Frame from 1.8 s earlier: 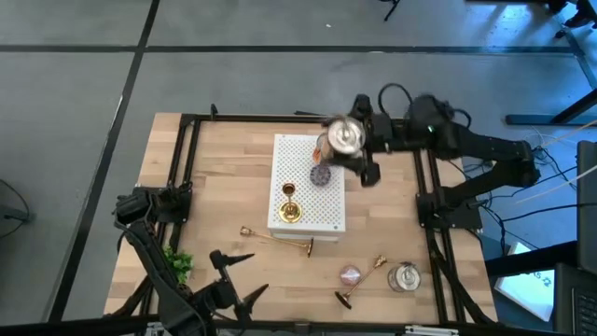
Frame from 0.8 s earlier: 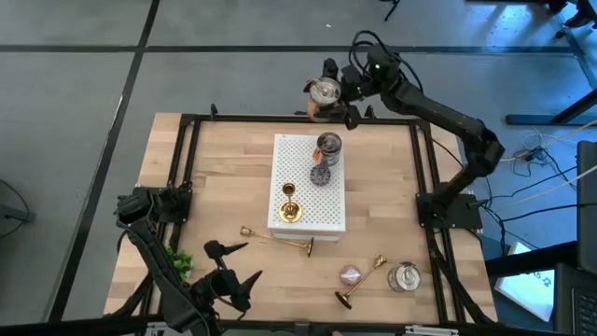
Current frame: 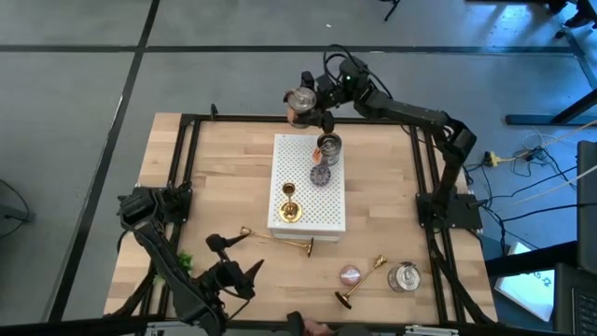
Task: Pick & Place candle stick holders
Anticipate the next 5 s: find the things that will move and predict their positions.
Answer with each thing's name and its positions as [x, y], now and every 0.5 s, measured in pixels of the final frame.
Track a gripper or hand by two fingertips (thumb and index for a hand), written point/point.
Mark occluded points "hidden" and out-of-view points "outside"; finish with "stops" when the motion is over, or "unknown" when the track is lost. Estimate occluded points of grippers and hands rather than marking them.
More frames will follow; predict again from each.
glass jar candle with lid: [300, 106] [299, 113] [299, 117] [299, 117] [305, 114] [315, 113] [336, 125] [352, 139] [359, 152] stops
human hand: [324, 325]/[332, 331] [314, 320]/[324, 326] [312, 319]/[321, 324] [313, 320]/[322, 325] outside outside outside outside outside outside outside
robot's left gripper: [249, 234]/[263, 258] [246, 234]/[261, 258] [246, 233]/[262, 257] [247, 232]/[262, 256] [245, 234]/[260, 258] [244, 235]/[259, 259] [244, 239]/[259, 264] [245, 244]/[259, 270] stops
robot's right gripper: [292, 118]/[284, 99] [292, 127]/[282, 110] [296, 132]/[283, 116] [293, 130]/[281, 114] [292, 121]/[282, 104] [305, 126]/[296, 107] [329, 146]/[320, 125] [348, 157]/[340, 137] [353, 169]/[349, 148] [351, 156]/[355, 137] [347, 156]/[350, 136]

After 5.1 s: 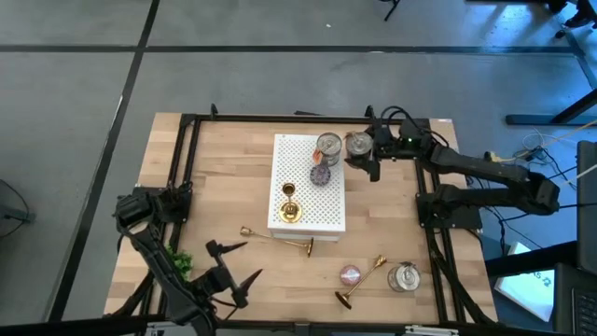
glass jar candle with lid: [358, 148] [351, 147] [343, 144] [335, 144] [332, 144] [330, 144] [327, 144] stops
glass jar candle with orange tag: [328, 149] [325, 148] [317, 148] [309, 148] [307, 148] [304, 148] [302, 148] stops
robot's right gripper: [344, 158]/[346, 138] [337, 157]/[339, 137] [330, 154]/[330, 134] [322, 155]/[321, 135] [321, 156]/[319, 136] [314, 156]/[314, 137] stops

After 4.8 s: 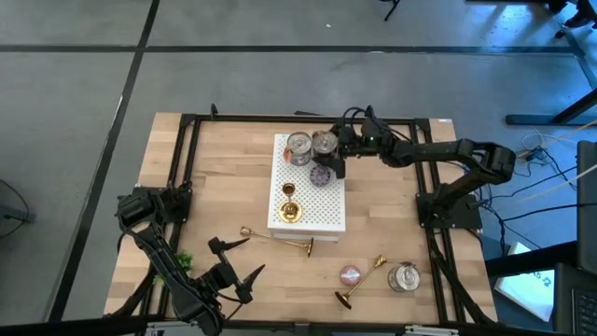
robot's left gripper: [250, 239]/[265, 263] [250, 239]/[265, 264] [250, 239]/[264, 264] [251, 243]/[265, 268] [251, 246]/[265, 273] [254, 251]/[268, 278] [257, 257]/[271, 284] [261, 253]/[275, 280] stops
robot's right gripper: [311, 157]/[313, 138] [311, 158]/[312, 138] [315, 150]/[316, 128] [337, 154]/[338, 131] [354, 205]/[342, 180] [371, 266]/[350, 240] [360, 293]/[346, 264] [352, 274]/[353, 250] [352, 285]/[354, 263] stops

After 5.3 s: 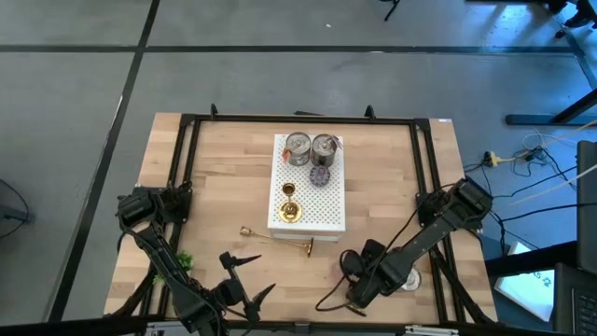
small pink candle: [350, 275] [331, 277] [330, 277] [327, 277] [324, 276] [321, 275] [320, 275] [320, 276] [318, 278] stops
gold candlestick holder: [368, 288] [382, 290] [390, 290] [387, 291] [385, 292] [382, 292] stops
robot's left gripper: [262, 256]/[276, 283] [262, 256]/[276, 283] [262, 256]/[276, 283] [262, 256]/[275, 283] [262, 256]/[276, 283] [262, 257]/[275, 284] [255, 248]/[268, 272] [286, 261]/[293, 287] [295, 262]/[299, 288] [300, 265]/[303, 291] [302, 266]/[304, 293]
robot's right gripper: [351, 281]/[359, 262] [349, 282]/[355, 263] [333, 291]/[336, 270] [330, 289]/[333, 268] [324, 288]/[327, 267] [318, 286]/[322, 266] [315, 287]/[319, 267] [315, 288]/[319, 268] [316, 289]/[319, 269] [315, 294]/[317, 273] [314, 296]/[317, 271]

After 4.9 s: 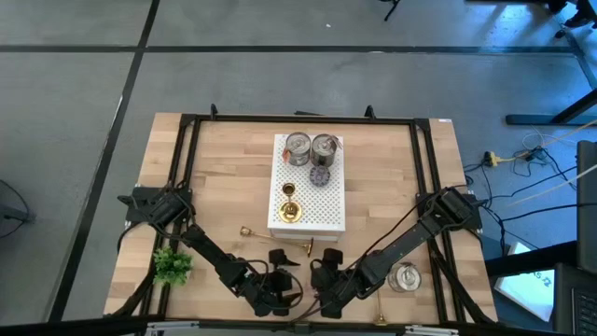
small pink candle: [319, 281] [325, 281] [323, 279] [317, 278] [310, 276] [306, 275] [297, 273] [288, 272] [256, 232] [256, 183] [282, 173]
robot's left gripper: [301, 265]/[303, 292] [306, 269]/[307, 296] [313, 272]/[311, 298] [316, 270]/[313, 297] [316, 267]/[313, 293] [317, 267]/[314, 293] [311, 275]/[309, 294] [296, 264]/[296, 283] [253, 217]/[260, 236] [261, 174]/[266, 193] [287, 168]/[290, 185]
robot's right gripper: [315, 296]/[317, 272] [320, 300]/[324, 274] [323, 292]/[329, 267] [316, 289]/[323, 265] [313, 290]/[319, 266] [309, 292]/[315, 267] [320, 304]/[326, 279] [321, 303]/[327, 278] stops

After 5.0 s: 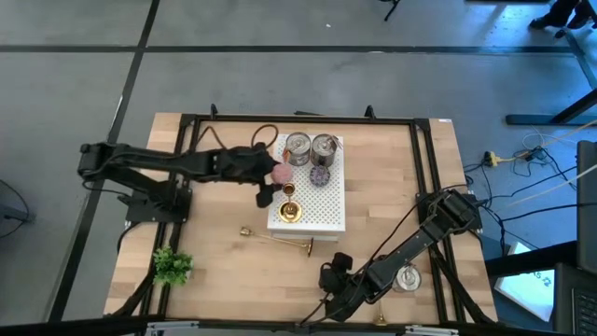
small pink candle: [282, 174] [286, 172] [288, 174] [288, 176] [288, 177] [288, 177] [292, 176] [297, 174] stops

